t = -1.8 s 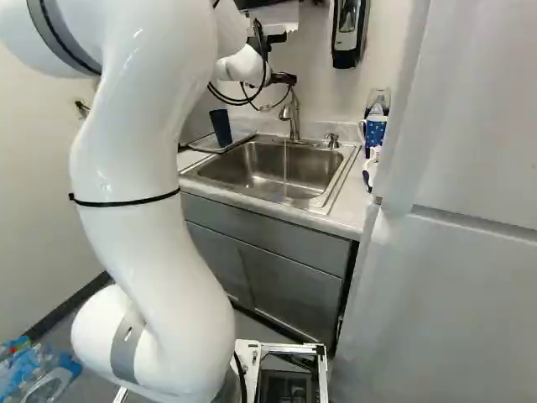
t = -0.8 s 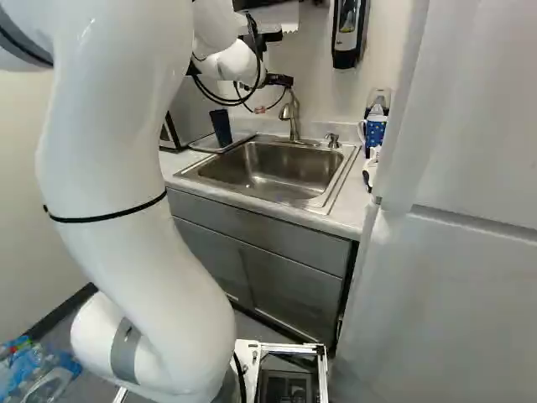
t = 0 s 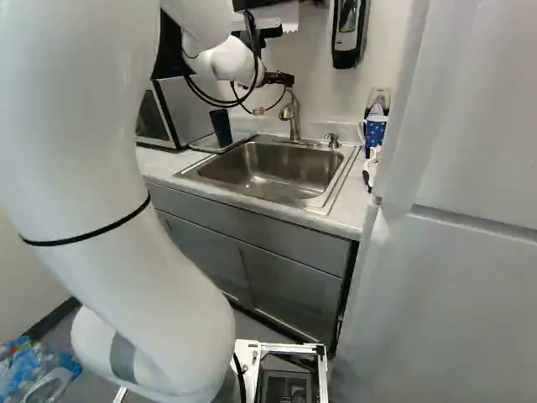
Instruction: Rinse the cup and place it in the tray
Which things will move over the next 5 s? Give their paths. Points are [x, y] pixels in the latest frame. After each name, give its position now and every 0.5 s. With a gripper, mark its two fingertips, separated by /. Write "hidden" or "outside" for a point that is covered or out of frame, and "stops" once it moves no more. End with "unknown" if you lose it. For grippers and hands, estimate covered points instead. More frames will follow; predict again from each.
metal faucet handle: [293, 96] [293, 96] [293, 96] [293, 96] [293, 96] [297, 96] [303, 95] [310, 94] [316, 92] [314, 91] [299, 90]
black two-finger gripper: [254, 81]/[292, 82] [253, 91]/[296, 92] [244, 115]/[293, 118] [237, 132]/[291, 139] stops

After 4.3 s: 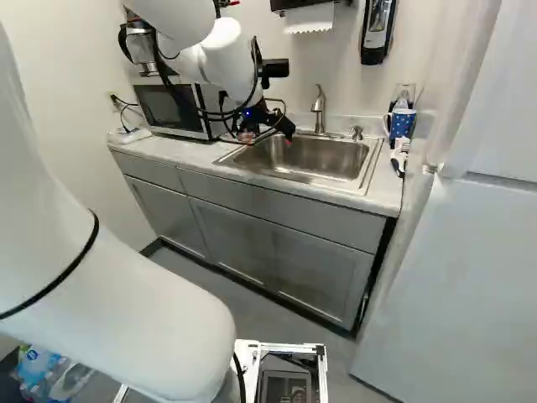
metal faucet handle: [321, 91] [305, 90] [289, 90] [281, 89] [276, 89] [274, 89] [274, 89] hidden [274, 89] stops
black two-finger gripper: [236, 136]/[290, 143] [236, 136]/[290, 143] [236, 136]/[290, 143] [236, 136]/[290, 143] [236, 136]/[290, 143] [235, 137]/[290, 144] [233, 141]/[289, 148] [230, 147]/[287, 153] [226, 154]/[284, 161] [221, 166]/[280, 172] [215, 177]/[275, 182]

